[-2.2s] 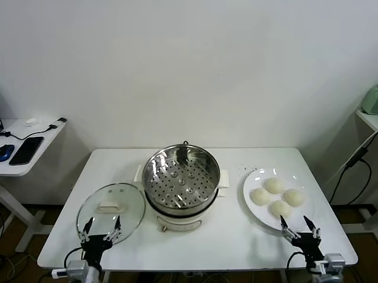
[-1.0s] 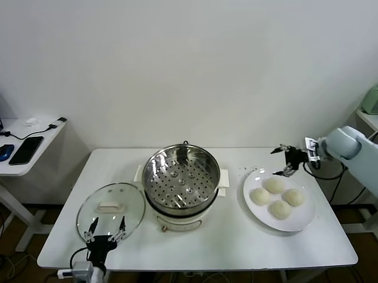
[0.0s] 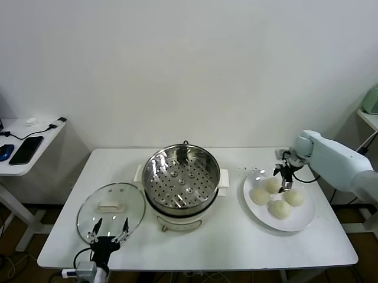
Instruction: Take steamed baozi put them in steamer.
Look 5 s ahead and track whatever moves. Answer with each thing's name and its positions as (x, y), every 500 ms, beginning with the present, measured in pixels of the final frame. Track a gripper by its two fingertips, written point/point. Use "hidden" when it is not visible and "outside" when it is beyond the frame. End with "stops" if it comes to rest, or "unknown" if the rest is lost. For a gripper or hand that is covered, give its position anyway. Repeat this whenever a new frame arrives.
white baozi: (273, 185) (273, 185) (245, 157) (213, 145) (192, 160) (187, 163) stops
robot's right gripper: (277, 177)/(281, 194) (275, 179)/(277, 192) (254, 140)/(260, 153) (199, 148)/(215, 157) (185, 160)/(201, 164) (180, 163)/(197, 166) (180, 156)/(201, 162) (234, 139)/(251, 155) (264, 173)/(273, 194) (264, 185)/(269, 204) (262, 187)/(265, 205)

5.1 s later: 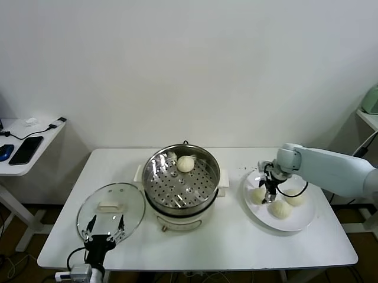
white baozi: (260, 196) (260, 185) (237, 159) (185, 155) (169, 174) (161, 179) stops
white baozi: (281, 209) (281, 209) (281, 209) (281, 209) (281, 209) (281, 209) (281, 209) (281, 209) (281, 209) (280, 207) (276, 193)
robot's left gripper: (95, 215)/(121, 215) (95, 214)/(122, 214) (97, 210)/(124, 210) (98, 208)/(125, 208) (100, 208)/(127, 207) (100, 208)/(127, 207) (101, 206)/(128, 206) (100, 206)/(127, 205) (98, 209)/(125, 208) stops
robot's right gripper: (262, 187)/(265, 204) (263, 181)/(266, 196) (244, 143)/(246, 159) (187, 150)/(189, 166) (171, 166)/(173, 182) (165, 169)/(166, 188) (190, 153)/(195, 174) (267, 163)/(274, 185) (286, 191)/(293, 213) (285, 198)/(290, 219) (282, 201)/(285, 218)

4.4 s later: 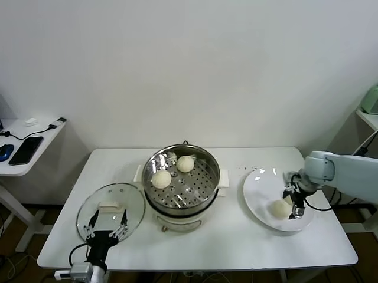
white baozi: (281, 209) (276, 196) (272, 182) (234, 164) (200, 170) (182, 193) (177, 199) stops
robot's right gripper: (286, 199)/(291, 220) (282, 200)/(285, 218) (280, 190)/(284, 206) (232, 144)/(243, 159) (186, 173)/(204, 181) (174, 195)/(192, 200) (168, 194)/(192, 200) (210, 152)/(230, 166) (279, 159)/(290, 179) (295, 180)/(302, 200) (294, 188)/(301, 207)

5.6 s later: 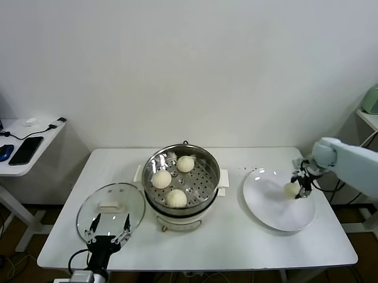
white baozi: (292, 190) (251, 149) (201, 159) (200, 177) (201, 180) stops
robot's left gripper: (99, 214)/(127, 214) (103, 209)/(131, 210) (104, 209)/(132, 209) (105, 207)/(132, 208) (105, 207)/(132, 207) (103, 206)/(130, 206) (102, 201)/(129, 201) (98, 197)/(125, 198) (91, 198)/(118, 200) (79, 194)/(103, 202) (90, 203)/(101, 215)
robot's right gripper: (293, 184)/(298, 199) (254, 144)/(257, 160) (205, 153)/(208, 170) (203, 170)/(206, 186) (203, 172)/(207, 192) (195, 153)/(197, 174) (215, 100)/(203, 118) (261, 118)/(241, 127) (284, 183)/(262, 185) (295, 202)/(273, 201) (301, 205)/(277, 203)

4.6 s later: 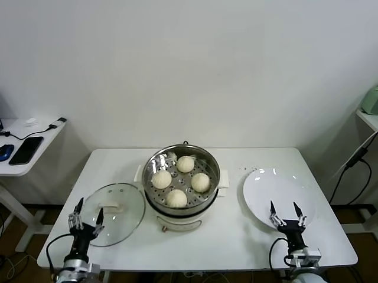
glass lid with white handle: (111, 214) (111, 214) (111, 214) (111, 214) (106, 213) (109, 205) (131, 189) (153, 173) (174, 174) (184, 176) (180, 176)
robot's left gripper: (81, 197)/(102, 206) (92, 203)/(102, 215) (99, 195)/(106, 207) (101, 195)/(105, 204) (103, 200)/(104, 202) (82, 191)/(83, 192) (78, 163)/(79, 164) (138, 154)/(138, 156) (175, 152)/(175, 153) (178, 155)/(178, 156) (172, 157)/(173, 158)
robot's right gripper: (296, 203)/(273, 201) (302, 205)/(278, 203) (303, 207)/(279, 205) (302, 206)/(278, 205) (301, 207)/(277, 205) (300, 205)/(276, 204) (301, 206)/(276, 205) (305, 210)/(280, 209) (312, 213)/(286, 211) (315, 211)/(289, 207) (315, 209)/(290, 205)

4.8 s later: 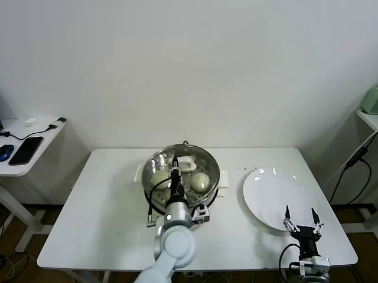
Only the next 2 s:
robot's left gripper: (173, 156)/(173, 158) (174, 158)/(174, 159) (173, 157)/(175, 164) (165, 149)/(181, 166) (104, 164)/(131, 170)
robot's right gripper: (315, 209)/(289, 206) (315, 208)/(289, 205) (312, 206)/(286, 204) (307, 206)/(282, 204) (303, 201)/(278, 199)

